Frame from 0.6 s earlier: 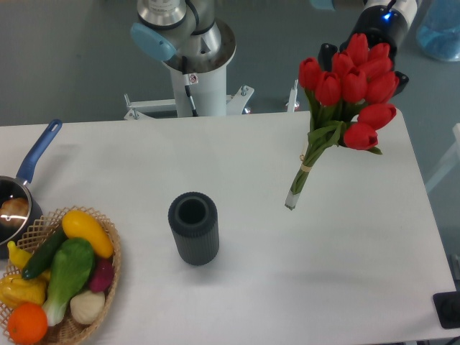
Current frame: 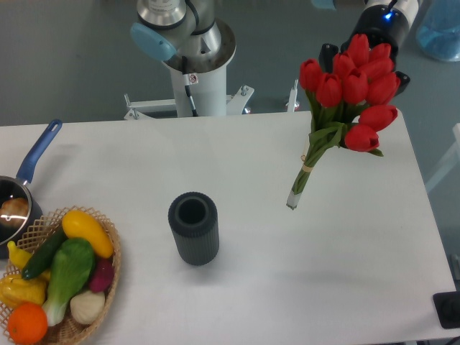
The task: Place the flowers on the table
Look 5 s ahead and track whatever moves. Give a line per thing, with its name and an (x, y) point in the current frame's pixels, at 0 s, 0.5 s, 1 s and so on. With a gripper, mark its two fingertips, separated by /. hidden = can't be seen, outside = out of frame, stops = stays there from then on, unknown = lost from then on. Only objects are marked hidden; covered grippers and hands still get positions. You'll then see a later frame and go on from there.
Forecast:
red tulip bouquet: (346, 103) (364, 118) (381, 133) (382, 161) (351, 195) (331, 214) (310, 234) (297, 247) (292, 249) (288, 246) (286, 244)
gripper: (349, 119)/(331, 111) (364, 129)/(346, 123) (385, 141)/(367, 137) (391, 152)/(374, 152) (363, 178)/(348, 177) (330, 210)/(317, 207) (319, 223)/(306, 220) (312, 229)/(299, 225) (312, 231)/(295, 225) (324, 228)/(285, 216) (344, 209)/(302, 200)

